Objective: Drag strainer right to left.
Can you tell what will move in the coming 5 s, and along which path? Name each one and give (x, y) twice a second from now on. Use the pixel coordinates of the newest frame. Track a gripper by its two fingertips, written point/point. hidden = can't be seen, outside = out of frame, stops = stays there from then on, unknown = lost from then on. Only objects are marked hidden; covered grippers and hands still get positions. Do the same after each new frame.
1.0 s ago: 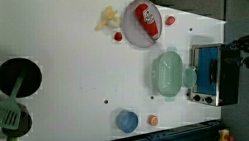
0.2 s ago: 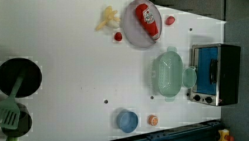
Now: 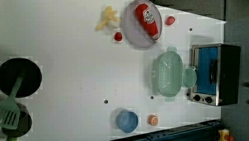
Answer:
green oval strainer: (167, 74) (167, 74) (167, 74) (167, 74) (167, 74) (161, 74) (151, 76) (142, 79) (137, 77) (126, 73) (115, 76)
black robot gripper: outside (178, 80)/(186, 95) (171, 69)/(174, 86) (163, 68)/(163, 85) (160, 66)/(159, 83) (153, 68)/(154, 85) (143, 69)/(143, 87) (133, 72)/(135, 90) (128, 69)/(129, 88) (114, 64)/(115, 84) (100, 67)/(102, 87)

